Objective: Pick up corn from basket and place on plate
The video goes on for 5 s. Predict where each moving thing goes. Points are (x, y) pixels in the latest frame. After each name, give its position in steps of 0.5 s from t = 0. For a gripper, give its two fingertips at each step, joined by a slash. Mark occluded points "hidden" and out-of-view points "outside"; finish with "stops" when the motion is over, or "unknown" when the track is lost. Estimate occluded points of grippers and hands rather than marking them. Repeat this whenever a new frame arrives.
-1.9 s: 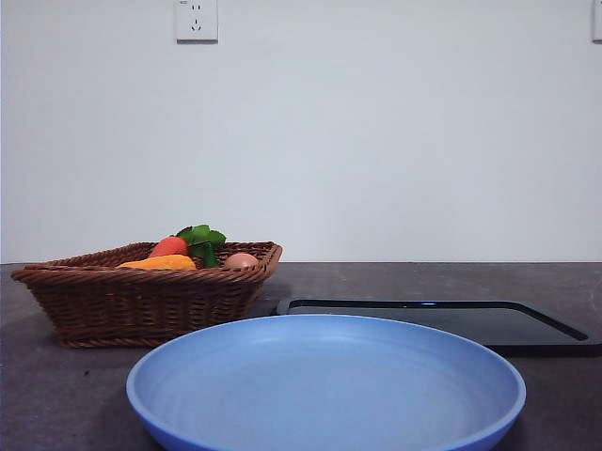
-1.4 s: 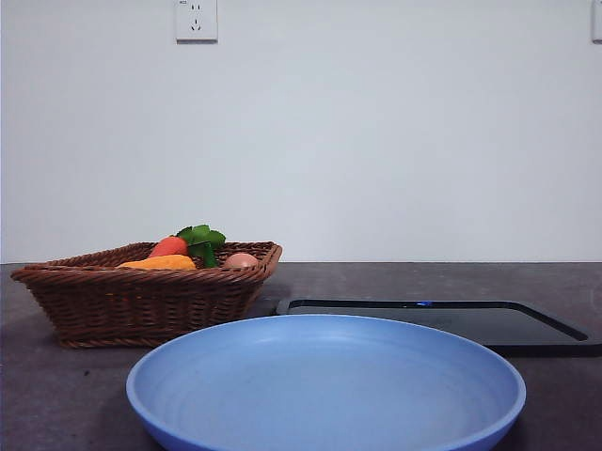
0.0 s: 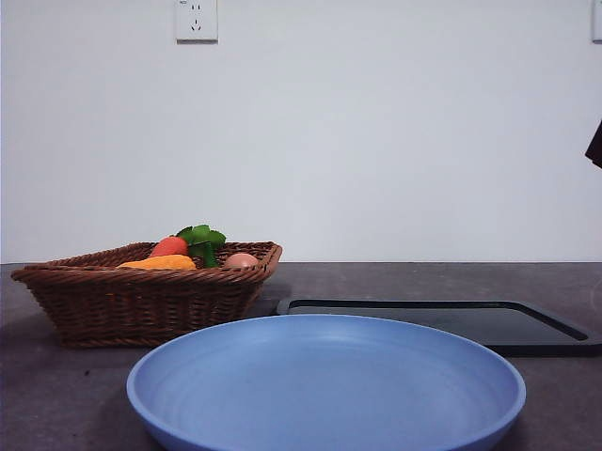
blue plate: (326, 393) (326, 393) (327, 393) (352, 398) (385, 283) (396, 81) (406, 69) (410, 118) (367, 180) (329, 212) (334, 223)
orange corn cob: (157, 271) (157, 271) (157, 271) (157, 271) hidden (157, 271) (158, 271) (153, 230) (201, 143) (287, 147) (325, 201)
left gripper: outside (3, 59)/(0, 63) (3, 59)/(0, 63) (10, 60)/(0, 69) (84, 106)/(15, 152) (165, 221)/(100, 227) (178, 278)/(125, 275) (172, 240)/(128, 233) (233, 147)/(181, 145) (324, 146)/(264, 153) (368, 192)/(300, 205)
right gripper: (588, 156)/(596, 164) (534, 177)/(586, 227) (459, 335)/(509, 365) (468, 367)/(484, 364) (510, 245)/(524, 251) (535, 76)/(548, 85) (539, 63)/(552, 72) (532, 104)/(545, 113) (480, 171)/(493, 177) (438, 208)/(449, 211) (442, 210)/(453, 212)

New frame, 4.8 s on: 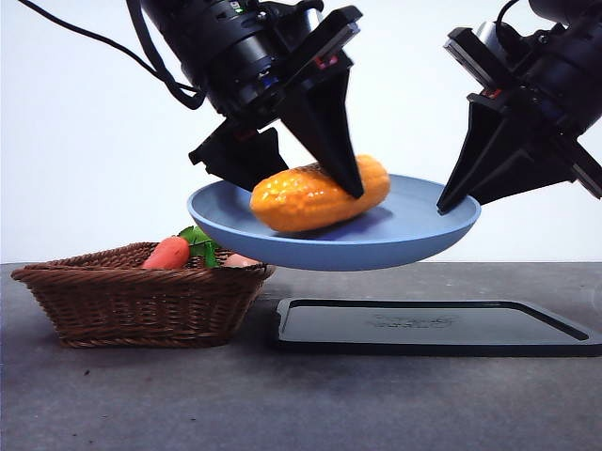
blue plate: (334, 222) (334, 223) (334, 201) (374, 207) (399, 277) (405, 304) stops
orange corn cob: (320, 195) (332, 209) (363, 192) (396, 203) (415, 274) (420, 296) stops
left gripper: (359, 195)/(295, 204) (378, 186)/(306, 206) (388, 105)/(322, 157) (388, 24)/(325, 85) (383, 9)/(321, 71) (380, 10)/(318, 72) (367, 17)/(307, 77) (333, 47)/(318, 62) (339, 45)/(333, 51) (368, 15)/(363, 22) outside
right gripper: (442, 210)/(453, 212) (442, 210)/(454, 212) (448, 197)/(462, 204) (478, 200)/(490, 208) (489, 269)/(501, 276) (488, 290)/(508, 311) (519, 199)/(548, 219) (545, 68)/(557, 78) (540, 63)/(549, 72) (528, 58)/(538, 67) (515, 50)/(524, 59)

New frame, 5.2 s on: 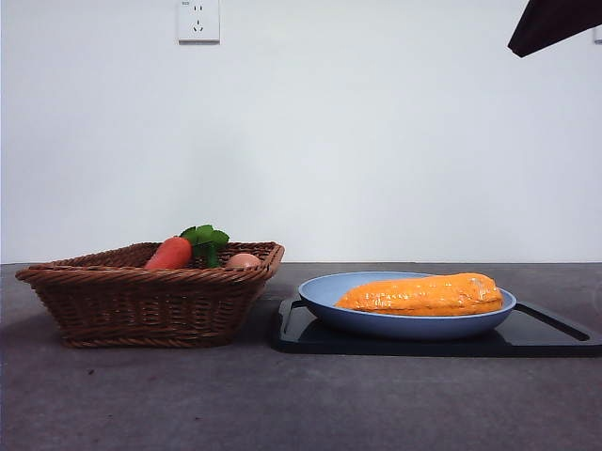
right gripper: (510, 47)/(519, 56) (497, 37)/(506, 45) (490, 29)/(498, 38) (488, 27)/(497, 37) (488, 27)/(497, 37) (488, 27)/(497, 37) (488, 27)/(497, 37) (499, 22)/(507, 31) (516, 14)/(524, 23) outside outside

